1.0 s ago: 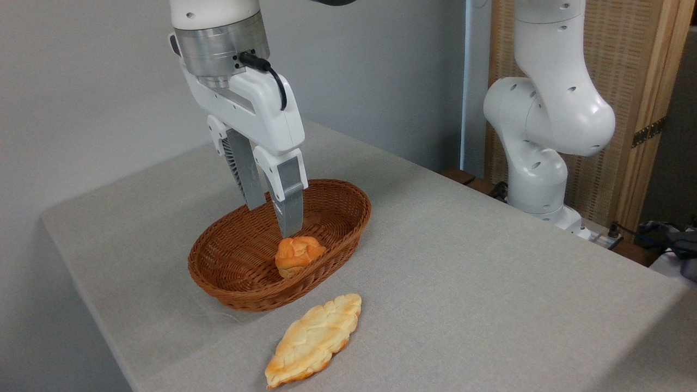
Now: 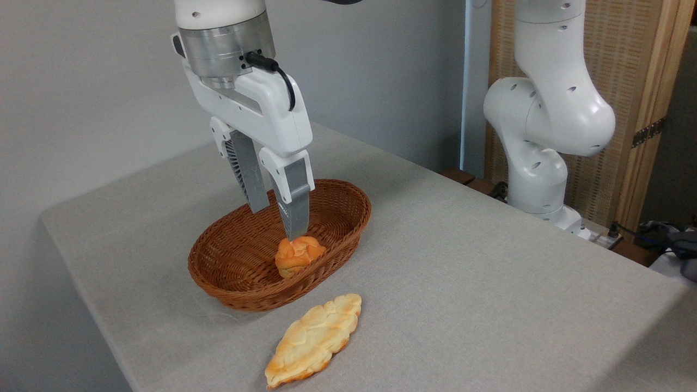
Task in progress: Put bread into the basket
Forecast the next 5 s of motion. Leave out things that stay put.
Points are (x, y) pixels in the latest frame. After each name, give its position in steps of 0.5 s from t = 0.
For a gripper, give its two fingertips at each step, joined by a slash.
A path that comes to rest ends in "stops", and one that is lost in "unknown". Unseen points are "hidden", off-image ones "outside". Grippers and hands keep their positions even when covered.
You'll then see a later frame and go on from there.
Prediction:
leaf-shaped golden bread: (315, 340) (315, 340) (315, 340) (315, 340) (315, 340) (315, 340) (315, 340) (315, 340) (309, 337) (303, 334) (292, 318)
robot gripper: (259, 209)/(296, 236) (259, 216)/(295, 243) (253, 228)/(290, 258) (246, 253)/(284, 285) (258, 306)/(301, 340) (270, 334)/(313, 369) (272, 343)/(315, 377) (271, 347)/(313, 380) (268, 343)/(303, 373) (264, 338)/(291, 364) (255, 321)/(277, 343)

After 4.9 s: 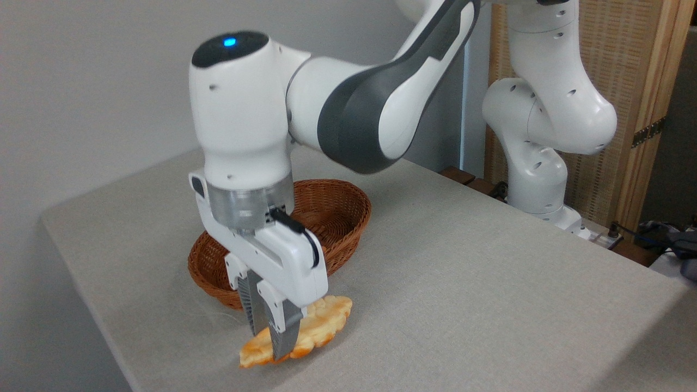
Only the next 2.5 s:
leaf-shaped golden bread: (297, 331) (272, 267) (261, 214) (266, 199) (254, 227) (251, 233)
robot gripper: (260, 334)/(282, 356) (236, 268)/(257, 289) (229, 215)/(247, 233) (232, 197)/(253, 217) (232, 198)/(261, 223) (225, 200)/(257, 226)

